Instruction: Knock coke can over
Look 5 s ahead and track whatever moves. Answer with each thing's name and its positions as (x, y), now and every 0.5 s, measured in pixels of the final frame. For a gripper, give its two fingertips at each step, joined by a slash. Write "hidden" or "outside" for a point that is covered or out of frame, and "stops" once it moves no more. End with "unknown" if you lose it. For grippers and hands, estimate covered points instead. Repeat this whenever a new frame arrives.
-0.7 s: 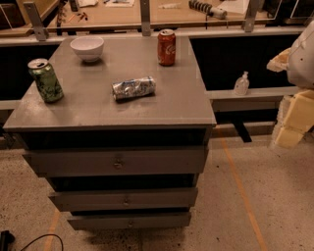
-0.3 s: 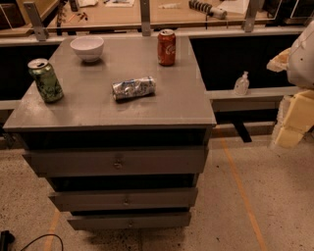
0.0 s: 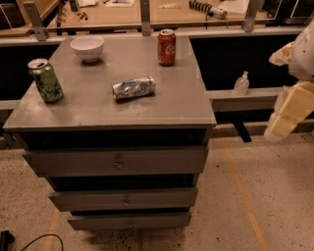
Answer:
red coke can: (167, 48) (167, 48) (167, 48) (167, 48) (167, 48) (167, 48) (167, 48) (167, 48) (167, 48) (167, 47) (173, 41)
robot gripper: (271, 138)/(269, 128) (254, 104)/(256, 96) (240, 81)/(245, 73) (230, 67)/(235, 60) (223, 64)/(230, 56) (200, 58)/(207, 51) (178, 53)/(184, 46) (161, 50)/(167, 42) (158, 50)/(163, 43) (158, 48)/(160, 43) (164, 43)/(166, 38)

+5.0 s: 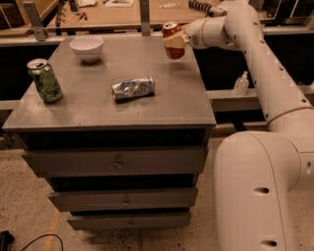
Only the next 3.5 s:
red coke can: (173, 41) (175, 43) (170, 46) (162, 52) (159, 59) (155, 64) (152, 68) (150, 71)
robot gripper: (164, 43)/(166, 38) (166, 47)/(167, 42) (161, 53)/(162, 47) (156, 60)/(156, 53) (154, 68)/(154, 60) (156, 66)/(156, 58) (157, 64)/(158, 56) (158, 63)/(160, 54)

